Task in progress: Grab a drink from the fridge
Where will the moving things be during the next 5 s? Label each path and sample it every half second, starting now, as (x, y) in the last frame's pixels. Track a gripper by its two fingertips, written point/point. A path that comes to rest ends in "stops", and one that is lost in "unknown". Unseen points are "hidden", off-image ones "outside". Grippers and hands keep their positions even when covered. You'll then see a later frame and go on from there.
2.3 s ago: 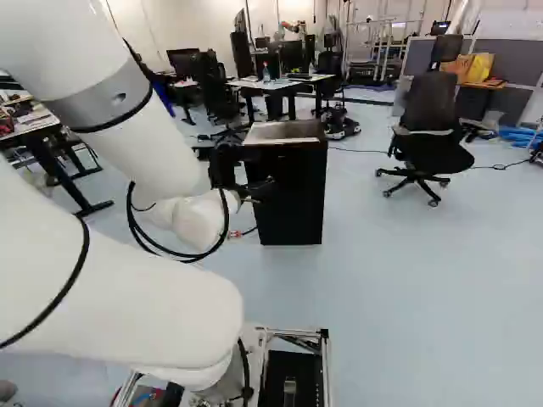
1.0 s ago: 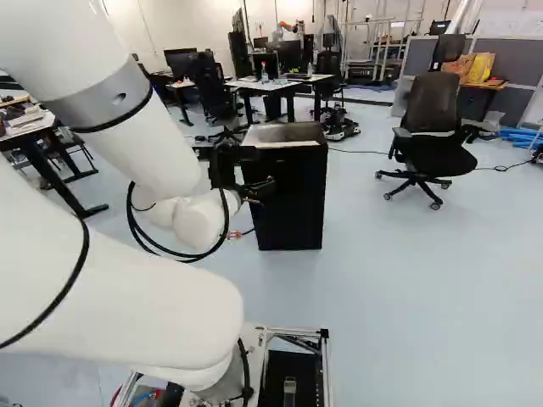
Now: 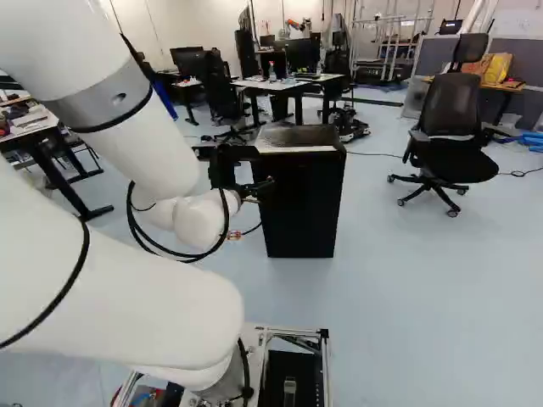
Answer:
black mini fridge door: (300, 204) (303, 207) (307, 211) stops
black gripper with orange fingertips: (272, 179)/(238, 164) (272, 179)/(238, 164) (272, 179)/(238, 164) (272, 177)/(238, 162) (270, 174)/(237, 159) (269, 173)/(236, 159) (267, 174)/(234, 162) (264, 176)/(231, 166) (262, 177)/(230, 168) (260, 178)/(231, 169) (258, 179)/(232, 170)

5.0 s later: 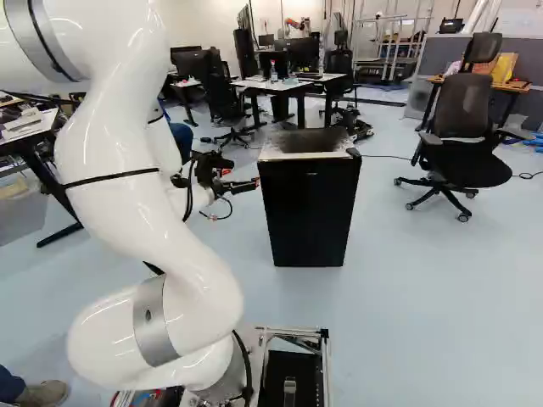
black gripper with orange fingertips: (258, 179)/(232, 170) (262, 181)/(238, 172) (266, 182)/(244, 171) (271, 181)/(251, 168) (273, 181)/(255, 167) (274, 182)/(257, 167) (275, 183)/(258, 166) (276, 184)/(259, 166) (277, 187)/(260, 167) (277, 189)/(260, 169) (277, 192)/(260, 170)

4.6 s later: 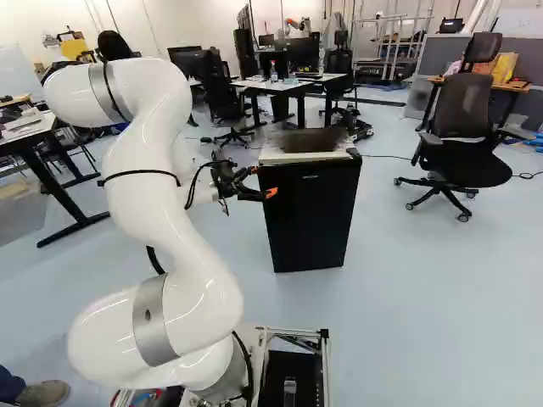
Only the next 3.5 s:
black mini fridge door: (310, 215) (310, 216) (310, 217) (310, 219) (312, 222) (315, 227) (318, 232) (320, 235)
black gripper with orange fingertips: (277, 189)/(260, 169) (277, 192)/(260, 171) (277, 196)/(261, 173) (278, 199)/(264, 176) (281, 205)/(269, 180) (286, 214)/(279, 187) (291, 223)/(288, 193) (294, 228)/(294, 198)

